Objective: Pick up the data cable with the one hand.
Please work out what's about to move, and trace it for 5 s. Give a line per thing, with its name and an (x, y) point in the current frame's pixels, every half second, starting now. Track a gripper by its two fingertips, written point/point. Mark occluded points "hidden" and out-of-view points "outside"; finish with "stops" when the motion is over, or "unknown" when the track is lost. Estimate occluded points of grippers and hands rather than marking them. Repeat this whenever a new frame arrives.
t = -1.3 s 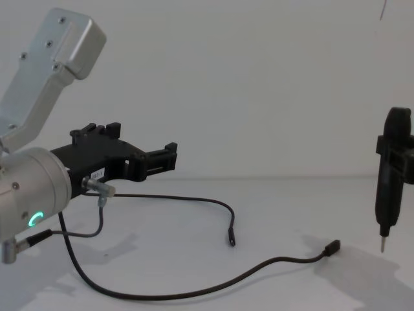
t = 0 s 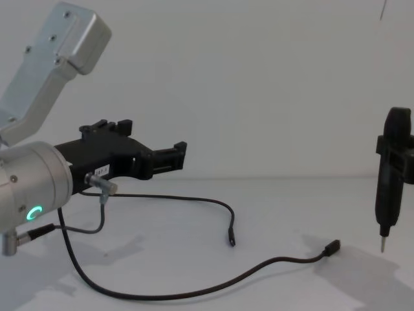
black data cable: (180, 254) (180, 254) (180, 254) (180, 254) (180, 254) (180, 254) (180, 253) (185, 256) (177, 248) (168, 242) (164, 241)
black test pen: (391, 174) (391, 174) (391, 174) (391, 174) (391, 174) (391, 174) (391, 174) (391, 174) (391, 174) (384, 166) (364, 148)
left gripper: (182, 152)/(126, 127) (206, 189)/(156, 158) (230, 226)/(186, 189) (254, 257)/(213, 217) (268, 277)/(226, 238) (282, 295)/(241, 258) (289, 284)/(262, 262) (287, 277)/(277, 269) (266, 259)/(259, 254) (247, 246)/(241, 241) (240, 244)/(234, 239)
right gripper: (393, 150)/(382, 144) (393, 150)/(382, 144) (393, 150)/(382, 144) (393, 150)/(382, 144) (393, 150)/(382, 144) (393, 150)/(382, 144) (393, 150)/(382, 144) (393, 150)/(382, 144) (393, 150)/(382, 144) (386, 143)/(376, 136) (368, 124)/(359, 118)

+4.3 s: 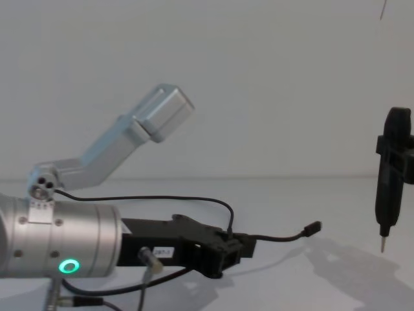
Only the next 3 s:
black data cable: (170, 242) (166, 241) (162, 240) (158, 238) stops
black test pen: (391, 174) (372, 155) (353, 137) (334, 119) (327, 138) (329, 143) (332, 145)
left gripper: (250, 247)/(244, 242) (243, 244)/(237, 240) (236, 242)/(229, 238) (228, 240)/(222, 235) stops
right gripper: (393, 150)/(382, 144) (375, 132)/(366, 125) (357, 113)/(350, 107) (340, 94)/(333, 88) (332, 113)/(326, 108) (333, 119)/(327, 113) (336, 120)/(331, 115)

